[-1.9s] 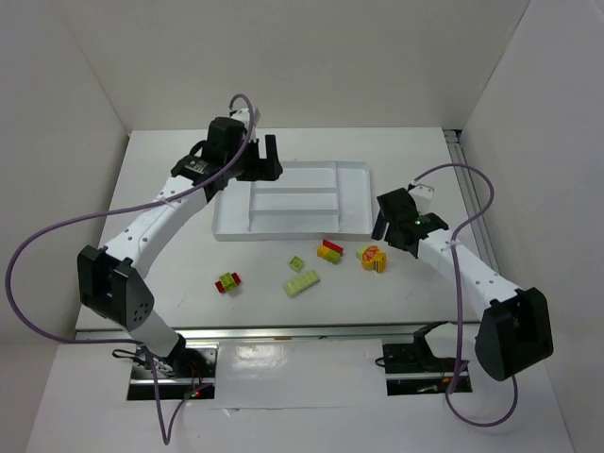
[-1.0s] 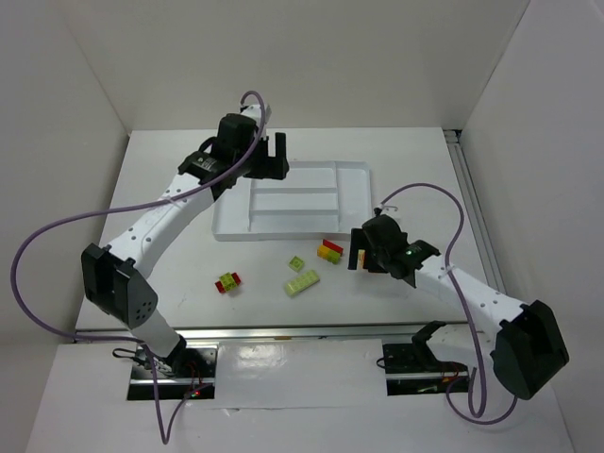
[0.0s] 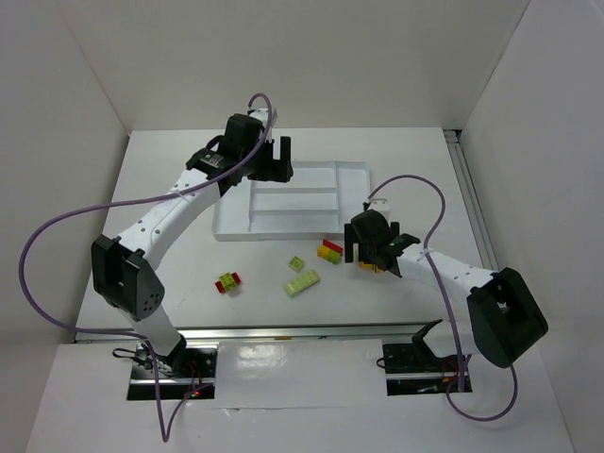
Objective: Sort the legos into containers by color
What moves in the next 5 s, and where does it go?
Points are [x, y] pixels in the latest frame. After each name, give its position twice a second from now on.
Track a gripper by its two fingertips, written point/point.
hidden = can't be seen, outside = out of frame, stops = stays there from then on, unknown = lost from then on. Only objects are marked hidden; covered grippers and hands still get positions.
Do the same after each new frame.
round orange patterned lego: [371, 257] hidden hidden [354, 234] [343, 236] [336, 235] [334, 232] [333, 232] [323, 212] [293, 191] [263, 182]
small light green lego: hidden hidden hidden [351, 224] [340, 225] [332, 226] [331, 223] [331, 222] [316, 203] [285, 185] [254, 177]
rectangular orange striped lego: [377, 263] [365, 270] hidden hidden hidden hidden hidden hidden hidden hidden hidden
robot's left gripper: [262, 168]/[291, 172] [264, 170]/[293, 173] [267, 173]/[296, 176] [280, 182]/[306, 186] [316, 204]/[329, 203] [326, 225]/[336, 220] [330, 222]/[334, 219] [332, 221]/[334, 220] [316, 204]/[318, 201] [295, 187]/[299, 185] [235, 162]/[242, 160]
robot's right gripper: [352, 253]/[383, 252] [340, 267]/[370, 265] [357, 268]/[369, 269] [352, 249]/[364, 247] [342, 249]/[355, 245] [337, 246]/[349, 242] [335, 245]/[347, 240] [335, 246]/[347, 241] [337, 241]/[349, 237] [339, 231]/[351, 229] [317, 186]/[329, 186]

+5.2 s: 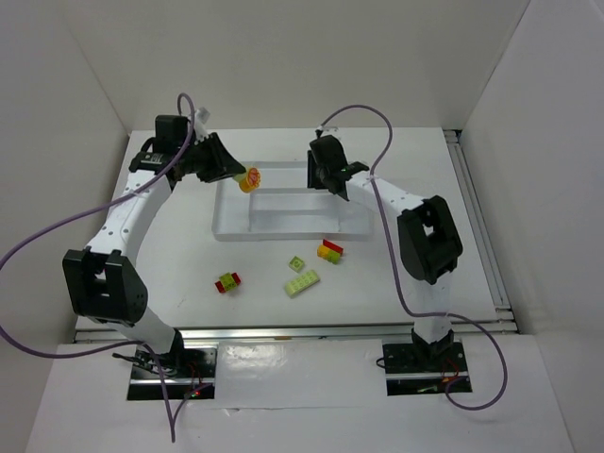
round orange patterned lego: [250, 179] [257, 182] [266, 183] [286, 182] [288, 178] [288, 179] [293, 181] [298, 181] [290, 162] [287, 171] [289, 176]
small light green lego: [241, 176] [248, 177] [257, 178] [277, 176] [279, 172] [279, 172] [266, 164] [251, 159] [238, 192] [229, 196] [230, 201]
robot's left gripper: [236, 172]/[243, 170] [246, 177]/[251, 174] [254, 175]/[259, 173] [276, 175]/[279, 174] [277, 168]/[278, 167] [277, 170]/[278, 169] [277, 172]/[278, 171] [249, 158]/[253, 155] [233, 192]/[240, 189] [224, 193]/[231, 190] [212, 193]/[237, 182]
robot's right gripper: [311, 180]/[323, 180] [297, 167]/[323, 167] [299, 178]/[327, 173] [295, 204]/[316, 198] [296, 187]/[303, 186] [288, 182]/[290, 183] [286, 184]/[287, 185] [296, 182]/[303, 184] [289, 170]/[300, 172] [277, 166]/[297, 169] [297, 175]/[322, 177]

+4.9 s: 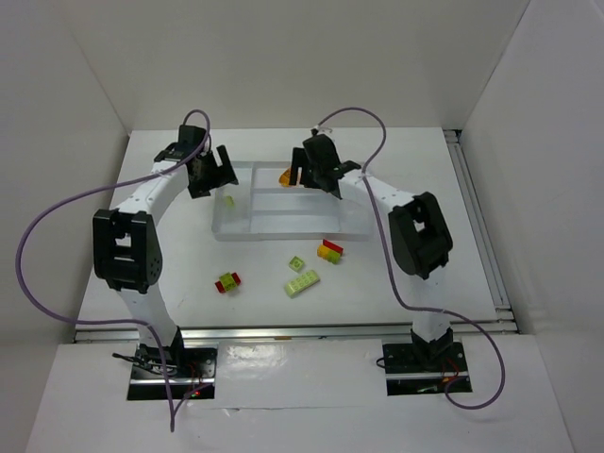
small light green lego: [296, 263] [296, 263] [296, 263] [294, 261] [277, 244] [237, 200] [243, 217] hidden hidden hidden [240, 225]
robot's left gripper: [211, 193]/[236, 182] [254, 202]/[277, 202] [278, 247]/[304, 255] [283, 260]/[302, 269] [278, 244]/[288, 247] [229, 196]/[239, 194] [233, 198]/[261, 196] [255, 228]/[279, 234] [256, 233]/[280, 239] [256, 235]/[280, 241] [264, 232]/[287, 237]
robot's right gripper: [291, 178]/[315, 181] [319, 216]/[345, 215] [323, 260]/[350, 258] [355, 246]/[385, 251] [355, 246]/[384, 252] [354, 245]/[384, 250] [332, 268]/[361, 265] [319, 264]/[348, 260] [323, 255]/[351, 248] [322, 251]/[341, 246] [326, 249]/[338, 245]

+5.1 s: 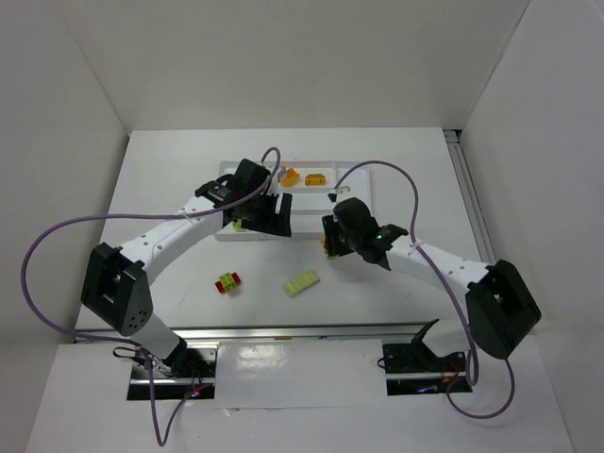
small orange lego: [325, 241] [329, 234] [331, 235] [329, 237] [327, 238] [321, 232] [306, 218] [302, 219] [302, 218] [302, 217] [298, 213]
small olive green lego: [330, 252] [333, 246] [334, 248] [333, 249] [332, 249] [325, 244] [310, 228] [306, 229] [306, 228] [306, 227] [312, 226]
robot's left gripper: [266, 229]/[289, 233] [302, 237]/[319, 235] [319, 239]/[332, 234] [327, 235]/[338, 230] [329, 235]/[334, 233] [327, 235]/[331, 232] [305, 212]/[307, 210] stops
robot's right gripper: [327, 245]/[340, 241] [332, 238]/[345, 234] [332, 239]/[346, 235] [332, 241]/[345, 237] [331, 241]/[344, 238] [322, 244]/[351, 236] [335, 206]/[357, 206] [316, 214]/[330, 211] [308, 224]/[315, 221] [310, 223]/[313, 221] [313, 222]/[316, 221]

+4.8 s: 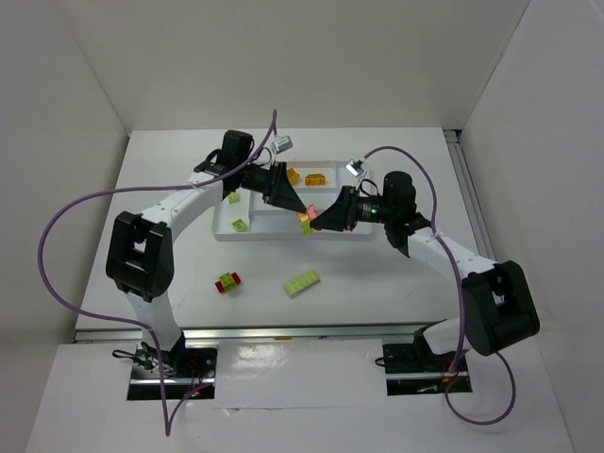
small orange lego: [303, 217] [291, 206] [290, 194] [268, 174] [262, 180] hidden [261, 181] [261, 181] hidden hidden hidden
small olive green lego: [307, 227] [319, 223] [328, 206] [344, 207] [347, 210] [335, 210] [329, 212] [329, 214] [319, 211] [296, 207] [282, 206]
red rectangular lego: [313, 217] [326, 214] [336, 199] [353, 199] [356, 203] [344, 202] [337, 202] [336, 204] [340, 201] [349, 186] hidden
robot's left gripper: [305, 211]/[306, 210] [293, 202]/[294, 201] [288, 193]/[293, 191] [265, 171]/[272, 167] [253, 175]/[273, 166] [300, 192]/[308, 191] [326, 202]/[327, 209] [330, 209]/[330, 212] [323, 209]/[323, 211] [295, 208]/[300, 208] [278, 199]/[285, 199]
robot's right gripper: [311, 223]/[314, 221] [323, 220]/[327, 220] [329, 203]/[336, 205] [347, 204]/[357, 205] [349, 207]/[359, 209] [340, 205]/[347, 205] [334, 207]/[337, 206] [333, 208]/[336, 207] [334, 207]/[338, 206] [344, 187]/[354, 190] [346, 189]/[366, 194]

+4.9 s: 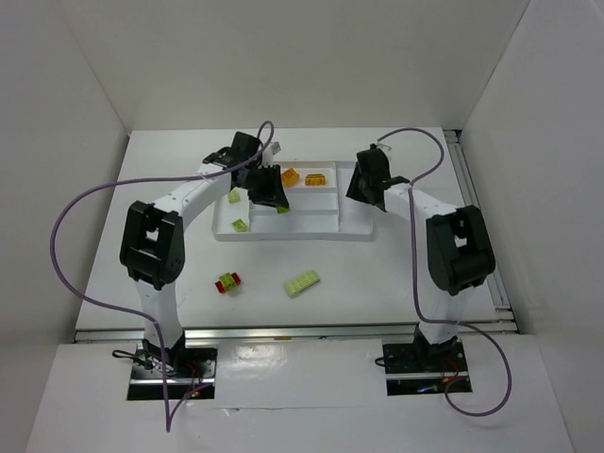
small olive green lego: [282, 207] [281, 203] [279, 201] [272, 202] [263, 204] [263, 204] [263, 204] [263, 204] [263, 204] hidden [263, 204]
green lego stack with red ends: [227, 282] [227, 282] [227, 282] [227, 282] [227, 282] [227, 282] [227, 282] [231, 282] [236, 279] [270, 233] [293, 215]
robot's left gripper: [279, 206]/[286, 205] [274, 200]/[282, 199] [275, 201]/[284, 200] [266, 199]/[290, 198] [256, 173]/[283, 173] [208, 215]/[236, 211] [213, 278]/[238, 270] [223, 278]/[242, 271] [230, 278]/[241, 274] [266, 218]/[276, 218] [292, 209]/[299, 210]
robot's right gripper: [350, 192]/[361, 195] [346, 183]/[373, 190] [353, 178]/[381, 186] [354, 184]/[382, 192] [360, 186]/[389, 194] [297, 247]/[327, 238] [296, 257]/[326, 248] [298, 257]/[327, 247] [299, 256]/[328, 246] [310, 227]/[335, 224] [309, 215]/[328, 211]

